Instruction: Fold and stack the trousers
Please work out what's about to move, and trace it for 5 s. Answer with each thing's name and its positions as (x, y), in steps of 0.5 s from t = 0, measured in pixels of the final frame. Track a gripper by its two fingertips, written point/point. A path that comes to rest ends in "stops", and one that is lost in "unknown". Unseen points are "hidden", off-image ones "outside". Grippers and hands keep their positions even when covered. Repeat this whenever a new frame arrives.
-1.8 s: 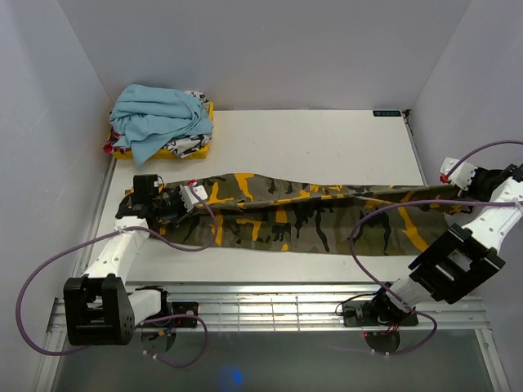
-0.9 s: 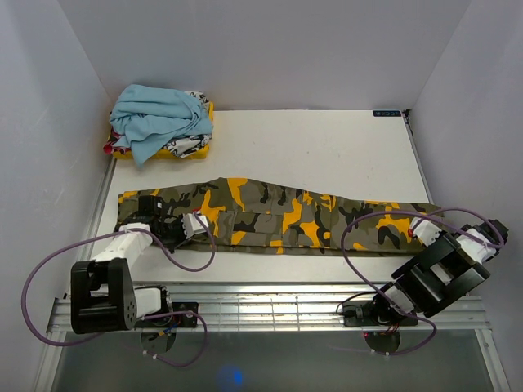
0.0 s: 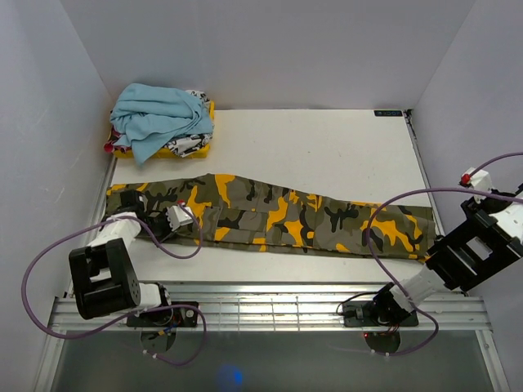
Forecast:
orange camouflage trousers: (264, 218) (264, 218) (264, 218) (267, 217) (265, 218) (265, 218) (265, 218) (265, 218) (267, 222) (268, 226) (269, 229)
robot's left gripper: (175, 236)/(175, 236) (175, 236)/(175, 236) (175, 236)/(175, 236) (175, 236)/(175, 236) (175, 236)/(175, 236) (174, 236)/(174, 236) (174, 236)/(174, 236) (174, 236)/(174, 236) (176, 231)/(176, 231) (183, 258)/(183, 258) (180, 249)/(181, 251)
robot's right gripper: (464, 224)/(474, 215) (426, 226)/(436, 218) (428, 222)/(428, 222) (434, 202)/(435, 202) (438, 215)/(450, 200) (414, 255)/(416, 245) (422, 247)/(422, 245) (430, 240)/(430, 240) (430, 255)/(430, 255) (441, 234)/(441, 234) (435, 252)/(435, 252)

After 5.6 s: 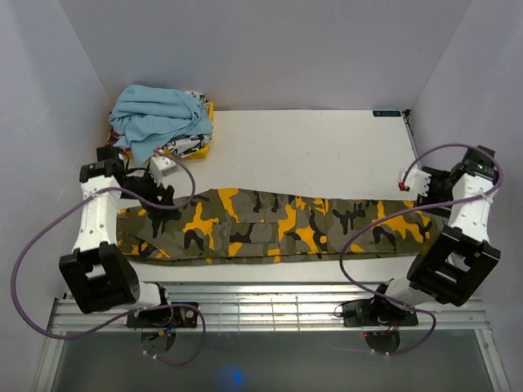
robot's left gripper: (168, 195)/(179, 212) (177, 187)/(186, 195) (208, 217)/(214, 235) (220, 236)/(221, 254) (221, 246)/(221, 258) (221, 253)/(221, 253) (220, 265)/(220, 265) (223, 269)/(223, 269) stops
robot's right gripper: (432, 211)/(437, 189) (326, 176)/(335, 165) (263, 167)/(271, 163) (254, 172)/(260, 173) (253, 173)/(258, 175) (254, 177)/(259, 180) (252, 179)/(257, 181) (242, 184)/(243, 187) (238, 189)/(242, 193) (240, 175)/(246, 174) (237, 198)/(240, 199)

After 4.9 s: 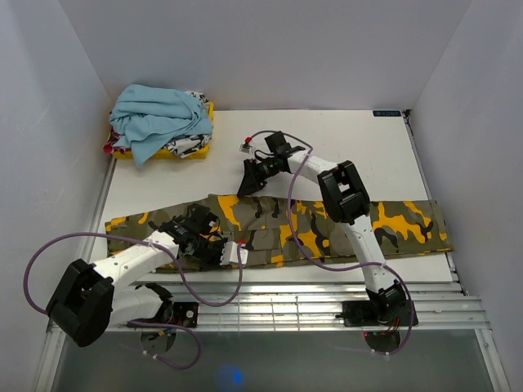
robot's left gripper: (224, 268)/(224, 268) (224, 269)/(224, 269) (225, 268)/(225, 268) (226, 267)/(226, 267) (226, 267)/(226, 267) (226, 267)/(226, 267) (226, 267)/(226, 267) (226, 266)/(226, 266) (224, 230)/(228, 254) (165, 214)/(180, 216) (145, 236)/(157, 232)
robot's right gripper: (237, 196)/(240, 196) (235, 192)/(236, 198) (219, 192)/(223, 199) (213, 176)/(216, 182) (225, 177)/(231, 182) (225, 196)/(230, 200) (208, 197)/(212, 204) (217, 176)/(224, 181) (244, 159)/(253, 158) (314, 207)/(325, 199) (321, 226)/(333, 220)

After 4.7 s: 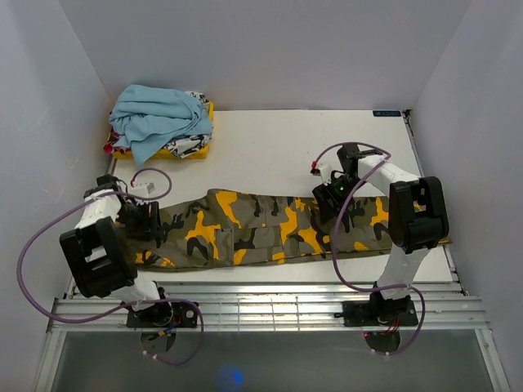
orange camouflage trousers: (272, 229) (271, 221) (262, 214) (260, 212) (260, 212) (262, 212) (276, 213) (268, 211) (241, 209) (234, 209) (228, 209)
robot's left gripper: (150, 239)/(164, 237) (141, 222)/(153, 217) (128, 203)/(146, 204) (140, 191)/(158, 195) (139, 189)/(158, 193) (140, 187)/(160, 191) (142, 200)/(163, 204) (146, 212)/(164, 215) (146, 215)/(164, 217) (147, 218)/(166, 220) (147, 219)/(166, 221)
robot's right gripper: (321, 223)/(332, 216) (316, 220)/(329, 214) (385, 189)/(405, 187) (413, 225)/(433, 231) (407, 230)/(423, 236) (406, 227)/(406, 227) (434, 217)/(434, 217) (405, 193)/(405, 193) (317, 173)/(317, 173) (272, 186)/(272, 186) (250, 191)/(250, 191)

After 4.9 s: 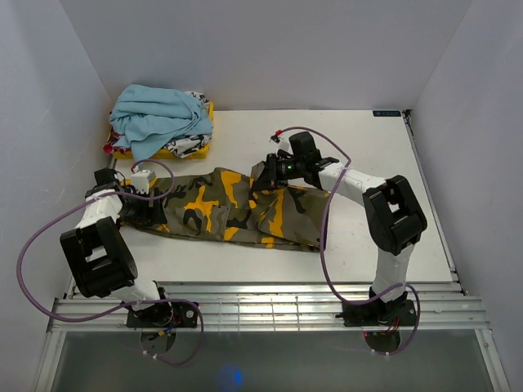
orange camouflage trousers: (229, 209) (226, 209) (226, 209) (226, 209) (226, 209) (226, 209) (228, 209) (259, 206) (291, 199) (287, 196) (268, 197)
robot's left gripper: (147, 219)/(166, 221) (148, 221)/(167, 223) (151, 220)/(169, 222) (193, 201)/(207, 204) (215, 210)/(224, 211) (218, 212)/(218, 212) (216, 212)/(218, 211) (184, 195)/(199, 195) (149, 209)/(166, 203) (177, 210)/(187, 206) (192, 211)/(192, 211)
robot's right gripper: (252, 189)/(252, 189) (236, 200)/(236, 201) (218, 195)/(227, 198) (314, 172)/(327, 173) (322, 213)/(334, 218) (317, 212)/(326, 218) (318, 224)/(318, 224) (351, 210)/(351, 210) (378, 184)/(378, 184) (368, 169)/(368, 169) (315, 166)/(315, 166)

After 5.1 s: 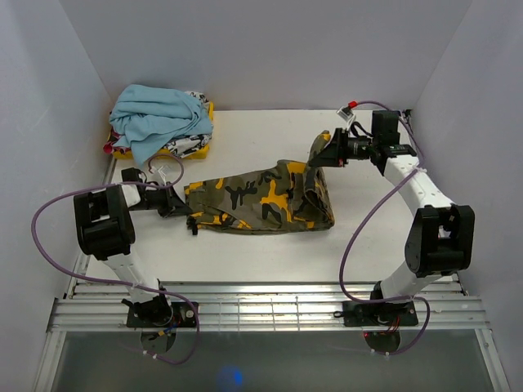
orange camouflage trousers: (266, 198) (260, 197) (254, 196) (243, 199) stops
robot's left gripper: (192, 211)/(192, 211) (196, 214)/(196, 214) (197, 216)/(197, 216) (198, 217)/(198, 217) (183, 218)/(191, 212) (161, 209)/(169, 204) (190, 193)/(199, 192) (177, 212)/(186, 205) (186, 181)/(193, 180) (176, 192)/(187, 188) (179, 203)/(190, 197)
robot's right gripper: (309, 163)/(309, 163) (265, 168)/(265, 168) (232, 175)/(232, 175) (207, 187)/(207, 187) (190, 199)/(196, 199) (206, 184)/(213, 181) (260, 183)/(265, 178) (254, 201)/(262, 198) (264, 205)/(266, 202) (278, 196)/(284, 193) (283, 188)/(294, 192)

